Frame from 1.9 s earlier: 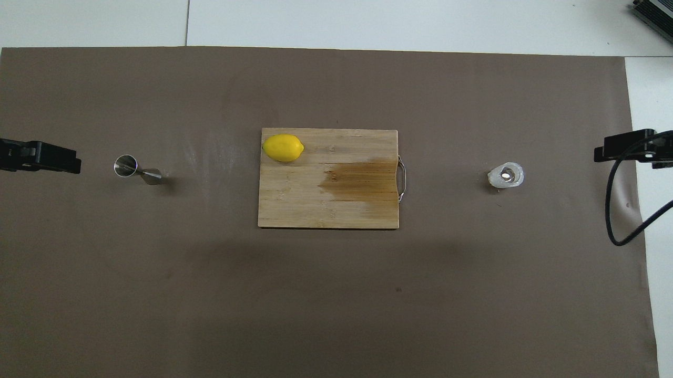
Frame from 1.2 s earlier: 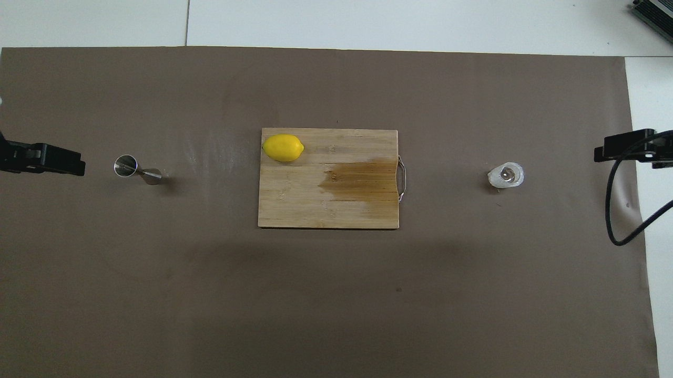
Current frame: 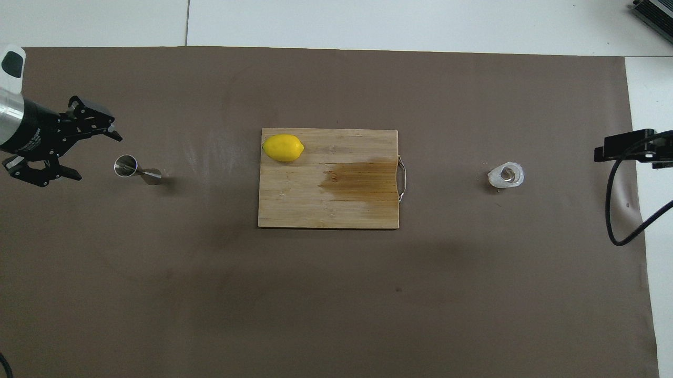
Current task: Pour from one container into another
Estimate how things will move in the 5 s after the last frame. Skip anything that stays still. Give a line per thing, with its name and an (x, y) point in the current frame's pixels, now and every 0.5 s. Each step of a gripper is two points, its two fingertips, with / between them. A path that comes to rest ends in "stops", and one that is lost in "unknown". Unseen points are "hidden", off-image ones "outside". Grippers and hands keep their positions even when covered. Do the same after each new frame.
robot's left gripper: (113, 136)/(77, 174) (107, 132)/(92, 180) (86, 124)/(100, 170) (73, 144)/(99, 179) (89, 162)/(118, 188) (109, 164)/(140, 185) (102, 162)/(134, 180) (110, 161)/(142, 176) (111, 157)/(144, 172) (112, 157)/(143, 172) (118, 158)/(141, 169)

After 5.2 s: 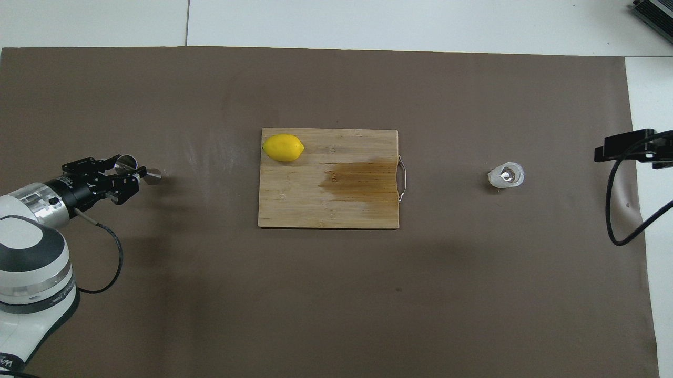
steel jigger: (138, 170) (138, 170) (138, 170) (138, 170) (138, 170) (138, 169) (138, 166) (150, 155) (202, 142) (265, 145) (309, 156)
robot's left gripper: (118, 158)/(141, 169) (118, 159)/(141, 169) (118, 160)/(141, 171) (118, 162)/(141, 172) (119, 162)/(139, 171) (121, 163)/(138, 170) (122, 159)/(139, 167) (129, 147)/(147, 156) (188, 134)/(204, 146) (260, 135)/(276, 150) (313, 150)/(329, 166)

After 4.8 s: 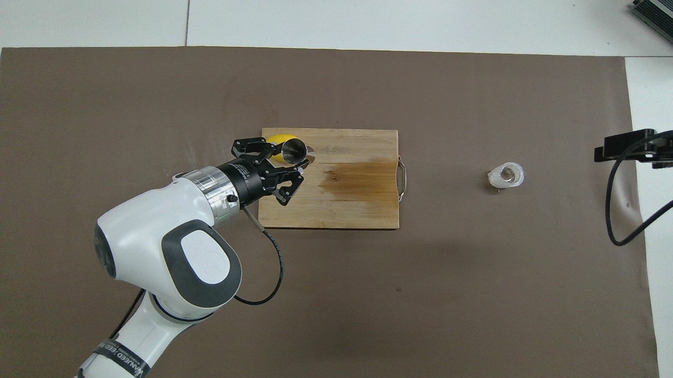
steel jigger: (296, 152) (324, 160) (350, 171) (361, 187) (365, 185) stops
robot's left gripper: (295, 147)/(311, 163) (333, 154)/(348, 170) (351, 169)/(364, 185) (356, 179)/(368, 196) (356, 180)/(369, 196) (352, 176)/(371, 201) (347, 171)/(371, 203) (323, 146)/(349, 182) (274, 132)/(285, 177) (242, 125)/(236, 172) (218, 135)/(185, 168)
robot's right gripper: (655, 160)/(600, 154) (655, 160)/(600, 154) (655, 160)/(600, 154) (655, 160)/(600, 154) (655, 160)/(600, 154) (655, 160)/(600, 154) (650, 175)/(595, 169) (646, 170)/(599, 192) (616, 141)/(601, 188) (560, 141)/(558, 182) (515, 154)/(516, 190)

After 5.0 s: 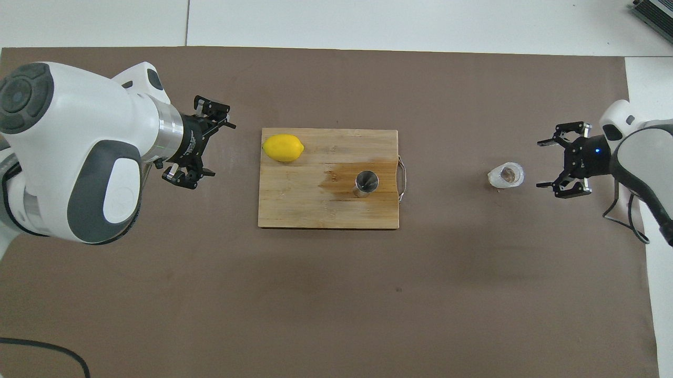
small clear glass: (506, 175) (506, 175) (505, 174) (483, 160) (425, 156) (399, 163) hidden hidden (395, 163) stops
robot's left gripper: (218, 134)/(186, 168) (162, 144)/(115, 158) (116, 156)/(63, 163) (94, 159)/(36, 163) (91, 168)/(33, 167) (85, 168)/(27, 169) (86, 175)/(28, 176) stops
robot's right gripper: (516, 154)/(517, 189) (499, 159)/(502, 193) (495, 167)/(496, 186) (474, 154)/(475, 173) (407, 154)/(406, 174) (387, 160)/(388, 182) (391, 157)/(393, 179) (383, 155)/(387, 177) (387, 150)/(391, 172) (390, 153)/(395, 175) (391, 154)/(395, 176)

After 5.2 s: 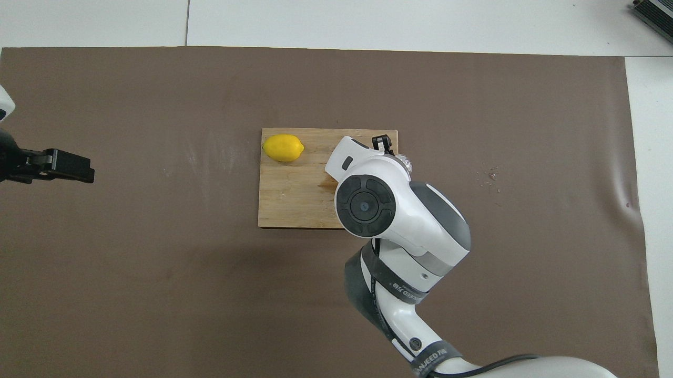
small clear glass: (397, 166) hidden (377, 172) (436, 155) (497, 171) (508, 176) (508, 179) stops
robot's right gripper: (389, 156)/(394, 178) (389, 157)/(391, 179) (385, 157)/(385, 181) (435, 142)/(433, 166) (493, 165)/(492, 186) (502, 175)/(502, 194) (505, 167)/(504, 201) stops

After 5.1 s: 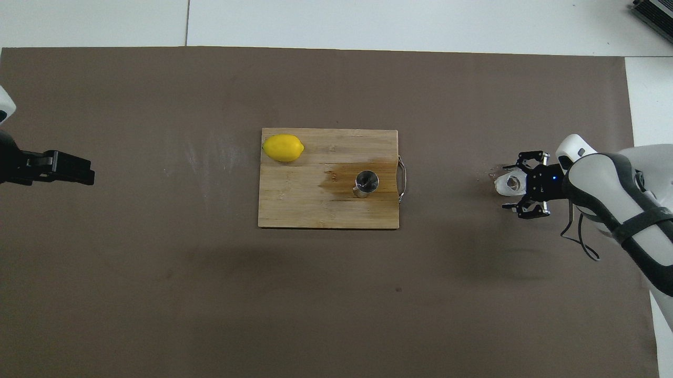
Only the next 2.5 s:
robot's right gripper: (505, 168)/(505, 203) (514, 171)/(513, 207) (528, 172)/(520, 210) (546, 185)/(519, 212) (558, 200)/(513, 205) (616, 197)/(560, 193)

